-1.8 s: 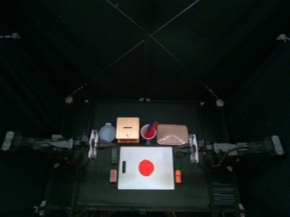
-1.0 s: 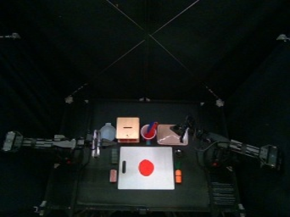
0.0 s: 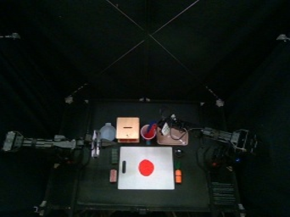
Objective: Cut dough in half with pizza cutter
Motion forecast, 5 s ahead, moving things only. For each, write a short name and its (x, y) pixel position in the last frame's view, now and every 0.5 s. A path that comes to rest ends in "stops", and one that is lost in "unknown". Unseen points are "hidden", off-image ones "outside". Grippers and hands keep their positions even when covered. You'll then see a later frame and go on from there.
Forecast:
robot's right gripper: (157, 126) (155, 129) (152, 123) (155, 124) (159, 117) (154, 118) (155, 116) (153, 118) (152, 122) stops

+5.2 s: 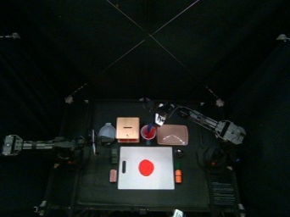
blue and red pizza cutter: (151, 127) (155, 124) (158, 130) (155, 143) (152, 151) (147, 154) (147, 155) (147, 155) (146, 157) (145, 160) (145, 164)
robot's left gripper: (110, 140) (110, 140) (111, 139) (111, 139) (112, 141) (124, 150) (135, 157) (140, 157) (140, 157) (138, 160) (137, 163)
robot's right gripper: (154, 121) (161, 119) (169, 132) (169, 145) (163, 152) (157, 156) (157, 157) (157, 157) (156, 158) (156, 163) (154, 165)

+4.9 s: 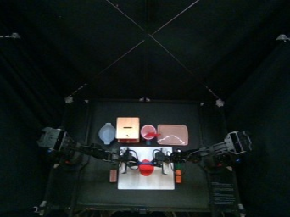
blue and red pizza cutter: (145, 164) (145, 165) (145, 165) (148, 166) (151, 166) (156, 167) (161, 167) (165, 168) (169, 168) (171, 165) (170, 164)
robot's left gripper: (137, 163) (138, 164) (138, 165) (141, 166) (145, 166) (150, 167) (154, 169) (158, 170) (162, 169) (165, 167) (164, 163)
robot's right gripper: (154, 164) (154, 165) (154, 166) (156, 167) (159, 166) (163, 167) (168, 166) (173, 167) (177, 168) (180, 165) (179, 162)

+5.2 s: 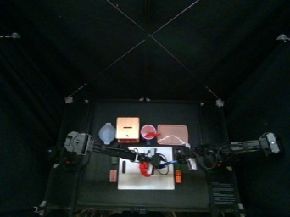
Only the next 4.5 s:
blue and red pizza cutter: (169, 164) (167, 165) (169, 162) (171, 157) (168, 160) (164, 163) stops
robot's left gripper: (163, 163) (159, 162) (147, 159) (140, 158) (136, 158) (136, 158) (132, 155) (128, 153) (129, 151) (129, 148)
robot's right gripper: (178, 162) (177, 162) (182, 158) (181, 159) (177, 168) (172, 169) (171, 158) (173, 152) stops

